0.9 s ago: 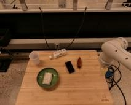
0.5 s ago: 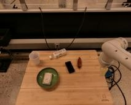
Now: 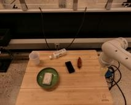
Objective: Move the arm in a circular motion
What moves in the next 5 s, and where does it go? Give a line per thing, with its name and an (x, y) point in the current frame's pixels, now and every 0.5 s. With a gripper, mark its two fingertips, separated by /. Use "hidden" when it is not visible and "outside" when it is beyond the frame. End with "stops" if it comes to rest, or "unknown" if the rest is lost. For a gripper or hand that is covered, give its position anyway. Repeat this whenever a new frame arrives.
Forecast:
robot's right gripper: (101, 76)/(97, 61) (101, 76)/(97, 61) (99, 73)/(95, 59) (96, 70)/(92, 57) (93, 68)/(89, 56) (92, 68)/(87, 56) (92, 69)/(85, 57) (92, 70)/(84, 58) (92, 70)/(84, 58) (92, 71)/(83, 59) (91, 71)/(83, 60)

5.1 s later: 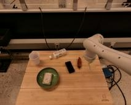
robot's right gripper: (91, 71)/(82, 59) (90, 71)/(81, 60) (89, 71)/(80, 60) (88, 72)/(79, 61) (88, 72)/(78, 62) (88, 72)/(78, 62) (88, 72)/(78, 62) (88, 72)/(77, 63) (88, 72)/(77, 63) stops

